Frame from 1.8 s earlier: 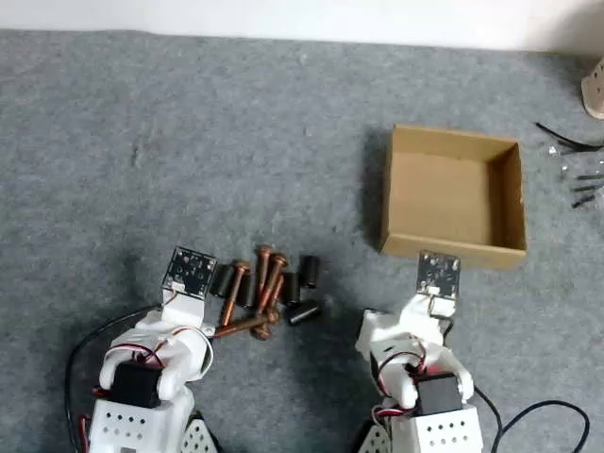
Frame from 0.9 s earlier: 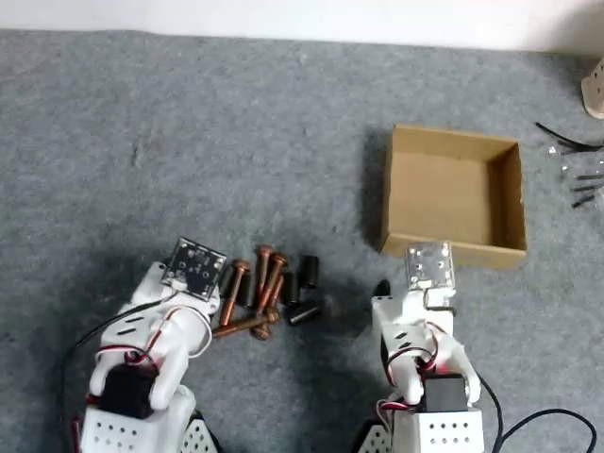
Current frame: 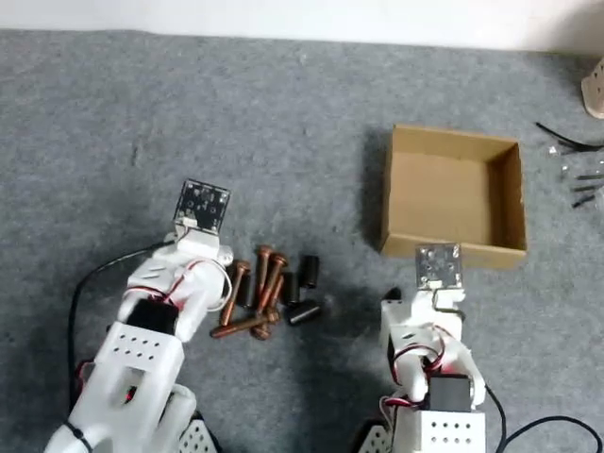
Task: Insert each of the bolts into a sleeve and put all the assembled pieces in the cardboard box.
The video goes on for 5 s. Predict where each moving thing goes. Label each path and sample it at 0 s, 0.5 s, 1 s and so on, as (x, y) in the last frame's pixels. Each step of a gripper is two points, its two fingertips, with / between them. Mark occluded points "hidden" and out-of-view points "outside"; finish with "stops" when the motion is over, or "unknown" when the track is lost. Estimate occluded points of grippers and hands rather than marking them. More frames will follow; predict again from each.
black sleeve: (310, 272) (310, 272) (310, 272) hidden hidden hidden hidden hidden (323, 277) (336, 273) (345, 270)
left gripper: (198, 249)/(205, 251) (198, 249)/(205, 251) (194, 248)/(201, 250) (185, 245)/(193, 247) (185, 245)/(193, 247) (185, 245)/(193, 247) (185, 245)/(193, 247) (185, 245)/(193, 247) (188, 247)/(197, 250) (204, 257)/(217, 262) (217, 266)/(237, 274)
right gripper: (393, 289)/(398, 289) (338, 269)/(352, 266) (299, 260)/(321, 253) (287, 265)/(317, 257) (300, 266)/(329, 261) (299, 273)/(326, 269) (301, 272)/(322, 269) (304, 273)/(321, 271) (315, 277)/(333, 273) (327, 273)/(346, 270) (336, 271)/(356, 268)

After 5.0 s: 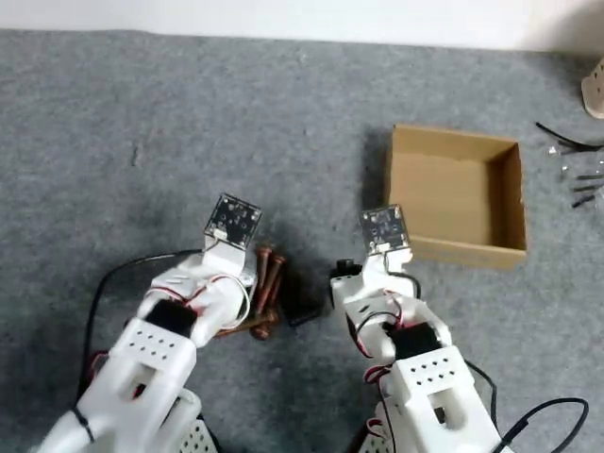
copper bolt: hidden hidden (232, 293) (227, 295) (226, 294) (225, 293) (221, 281) (215, 262) (208, 243) (206, 233) (206, 231)
black sleeve: (345, 270) (345, 270) (345, 271) (345, 271) (345, 271) (345, 271) (345, 268) (344, 264) (343, 259) (337, 256) (334, 245)
left gripper: (217, 266)/(237, 274) (218, 272)/(239, 280) (218, 277)/(241, 286) (218, 286)/(239, 294) (218, 280)/(239, 289) (222, 278)/(237, 285) (219, 269)/(231, 274) (211, 256)/(223, 259) (202, 242)/(216, 245) (199, 233)/(212, 236) (198, 231)/(212, 233)
right gripper: (336, 271)/(356, 268) (336, 271)/(356, 269) (336, 272)/(356, 269) (336, 272)/(356, 269) (336, 272)/(356, 269) (336, 272)/(356, 269) (335, 269)/(355, 266) (334, 265)/(354, 261) (334, 260)/(353, 256) (327, 257)/(347, 252) (324, 247)/(343, 242)

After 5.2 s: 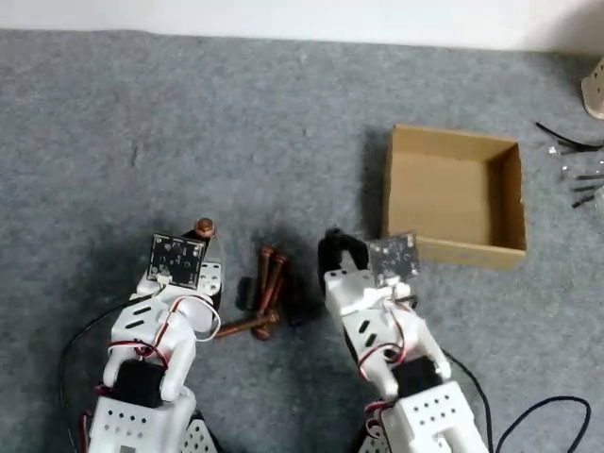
copper bolt: (206, 230) (206, 228) (196, 190) (229, 199) (254, 210) (270, 223) (271, 229) (274, 233) (277, 237) (278, 235) (280, 231)
black sleeve: (334, 238) (333, 234) (312, 252) (312, 252) (312, 257) (313, 262) (313, 264) (314, 265) (314, 266) (312, 270) (310, 273)
left gripper: (198, 230)/(212, 233) (198, 228)/(212, 231) (187, 189)/(207, 190) (218, 193)/(234, 188) (244, 203)/(256, 196) (261, 216)/(273, 208) (263, 220)/(275, 213) (266, 223)/(279, 218) (269, 227)/(282, 222) (270, 224)/(283, 220) (270, 220)/(283, 215)
right gripper: (324, 241)/(343, 236) (323, 238)/(343, 232) (303, 257)/(322, 249) (302, 257)/(321, 249) (302, 260)/(320, 249) (302, 264)/(319, 250) (302, 265)/(318, 251) (302, 266)/(317, 252) (303, 267)/(317, 253) (301, 271)/(314, 256) (299, 273)/(312, 259)

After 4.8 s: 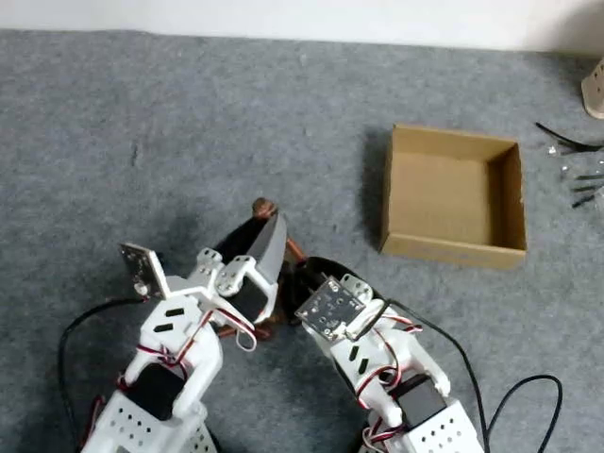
copper bolt: (278, 228) (281, 234) (276, 234) (272, 234) (273, 236) (281, 247) (294, 260) (307, 261) (322, 259) (349, 250) (374, 230)
black sleeve: (308, 275) (312, 272) (310, 271) (307, 271) (302, 273) (301, 274) (305, 273) (313, 270) (325, 264) (350, 253) (374, 234)
left gripper: (269, 218)/(281, 212) (273, 224)/(286, 219) (267, 224)/(280, 218) (263, 223)/(275, 217) (264, 225)/(276, 220) (274, 237)/(286, 233) (284, 249)/(301, 246) (268, 241)/(286, 242) (222, 219)/(229, 220) (204, 215)/(209, 216) (203, 218)/(207, 219)
right gripper: (297, 275)/(311, 260) (301, 272)/(314, 258) (299, 271)/(312, 256) (296, 271)/(309, 257) (291, 274)/(305, 259) (290, 274)/(305, 258) (295, 273)/(310, 257) (302, 269)/(319, 253) (313, 261)/(330, 247) (337, 249)/(356, 238) (361, 229)/(382, 222)

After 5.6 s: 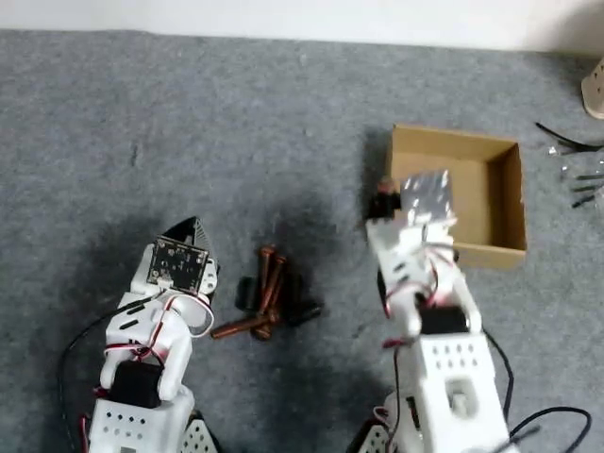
copper bolt: (385, 195) (428, 195) (440, 214) (447, 229) (452, 240) stops
black sleeve: (385, 201) (424, 192) hidden hidden (451, 241) stops
left gripper: (194, 217)/(198, 218) (194, 217)/(198, 218) (194, 217)/(198, 218) (191, 216)/(195, 217) (186, 216)/(191, 217) (183, 215)/(188, 216) (180, 215)/(184, 216) (171, 215)/(176, 216) (162, 215)/(167, 215) stops
right gripper: (376, 198)/(394, 196) (424, 183)/(438, 191) (420, 205)/(435, 216) (346, 223)/(372, 220) (296, 266)/(323, 250) (290, 318)/(307, 296) (295, 324)/(308, 300) (295, 324)/(307, 300) (295, 323)/(307, 299) (297, 323)/(307, 301) (300, 321)/(308, 303)

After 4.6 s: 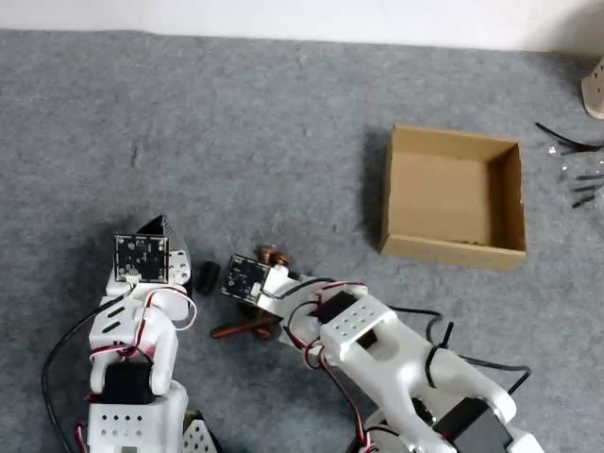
black sleeve: hidden hidden (319, 304) (330, 294) (338, 288) stops
left gripper: (160, 215)/(165, 215) (160, 215)/(165, 215) (171, 215)/(176, 216) (206, 268)/(210, 274) (230, 308)/(233, 320) (232, 314)/(234, 330) (235, 311)/(238, 331) (239, 312)/(242, 331) (245, 312)/(249, 332) (249, 313)/(253, 331) (250, 314)/(253, 328)
right gripper: (297, 323)/(308, 301) (300, 320)/(309, 304) (313, 312)/(324, 298) (325, 302)/(338, 288) (333, 295)/(346, 282) stops

